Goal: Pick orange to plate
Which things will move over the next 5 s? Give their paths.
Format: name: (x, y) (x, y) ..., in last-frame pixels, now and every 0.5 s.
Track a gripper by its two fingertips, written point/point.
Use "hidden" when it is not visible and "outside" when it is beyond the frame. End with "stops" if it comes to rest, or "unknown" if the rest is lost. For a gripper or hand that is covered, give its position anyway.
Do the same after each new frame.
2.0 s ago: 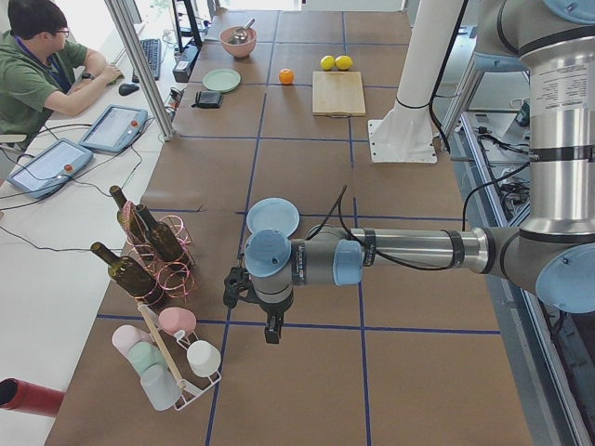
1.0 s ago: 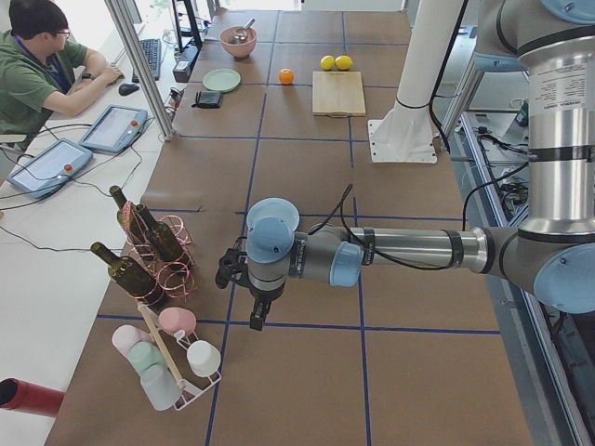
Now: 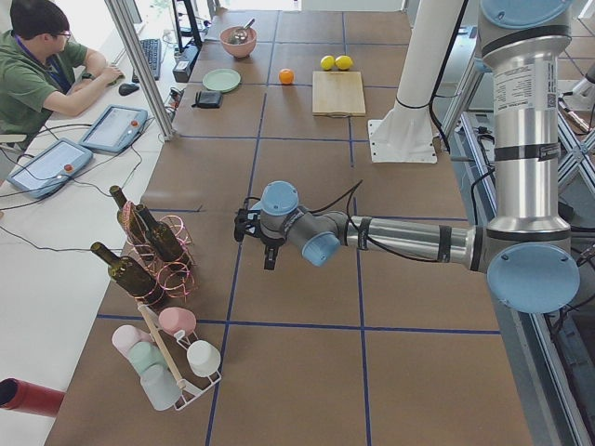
light blue plate: (272, 219) (272, 219) (272, 219) (272, 219) (273, 217) (276, 211) (266, 179) (256, 146) (261, 137) (271, 136) (279, 136)
robot's left gripper: (269, 263)/(273, 237) (272, 249)/(273, 226) (274, 252)/(275, 232) (276, 251)/(277, 233) (276, 245)/(276, 239) (276, 232)/(276, 231) (255, 197)/(255, 196) (260, 158)/(260, 157) (275, 146)/(275, 145) (286, 142)/(285, 142) (287, 149)/(287, 148)
robot's right gripper: (297, 1)/outside (296, 1)/outside (296, 1)/outside (296, 1)/outside (296, 1)/outside (295, 0)/outside outside (292, 3)/outside (287, 13)/(288, 8) (286, 26)/(288, 20) (287, 29)/(289, 23)

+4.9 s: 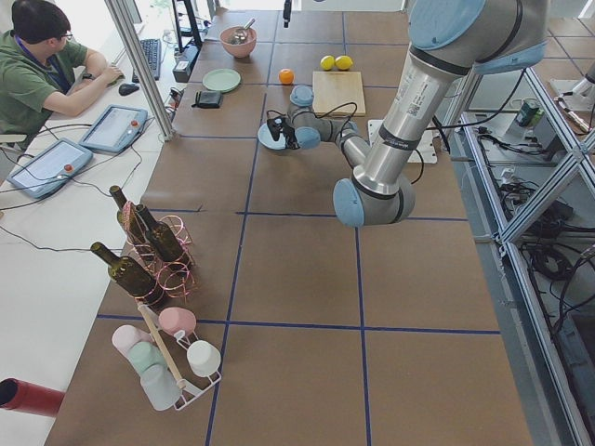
orange: (286, 76) (286, 76) (286, 76) hidden hidden (286, 76) (286, 76) (286, 75) (285, 80) (283, 92) (281, 103)
robot's left gripper: (287, 148)/(287, 147) (283, 152)/(279, 142) (275, 154)/(270, 135) (269, 155)/(265, 136) (259, 161)/(256, 143) (256, 165)/(253, 146) (257, 166)/(253, 148) (257, 165)/(253, 147) (245, 167)/(244, 148) (231, 193)/(238, 174) (231, 238)/(245, 215)
robot's right gripper: (287, 28)/(289, 22) (288, 32)/(289, 26) (287, 44)/(288, 37) (286, 65)/(286, 56) (286, 73)/(286, 62) (287, 78)/(286, 67) (286, 82)/(286, 71) (285, 81)/(285, 73) (283, 74)/(282, 66) (281, 77)/(280, 71) (281, 103)/(280, 94)

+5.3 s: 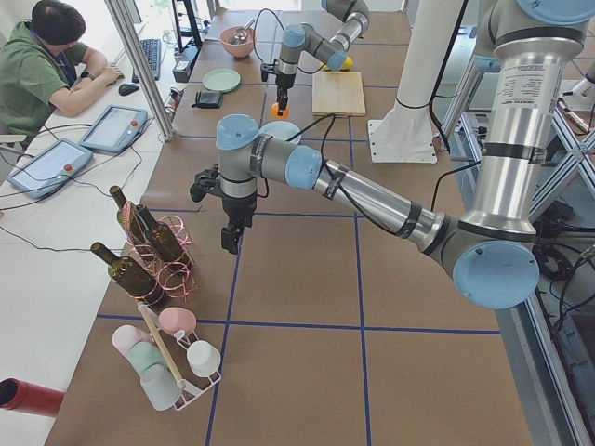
orange: (280, 111) (280, 126) (279, 130) stops
robot's left gripper: (234, 253)/(248, 229) (232, 264)/(246, 238) (234, 269)/(248, 242) (235, 271)/(249, 245) (241, 281)/(255, 253) (253, 317)/(266, 284) (254, 325)/(265, 292) stops
robot's right gripper: (279, 118)/(278, 108) (279, 133)/(277, 123) (278, 137)/(276, 125) (274, 116)/(273, 103) (277, 63)/(273, 52) (282, 28)/(277, 19) (291, 13)/(288, 5) (294, 8)/(292, 1) stops

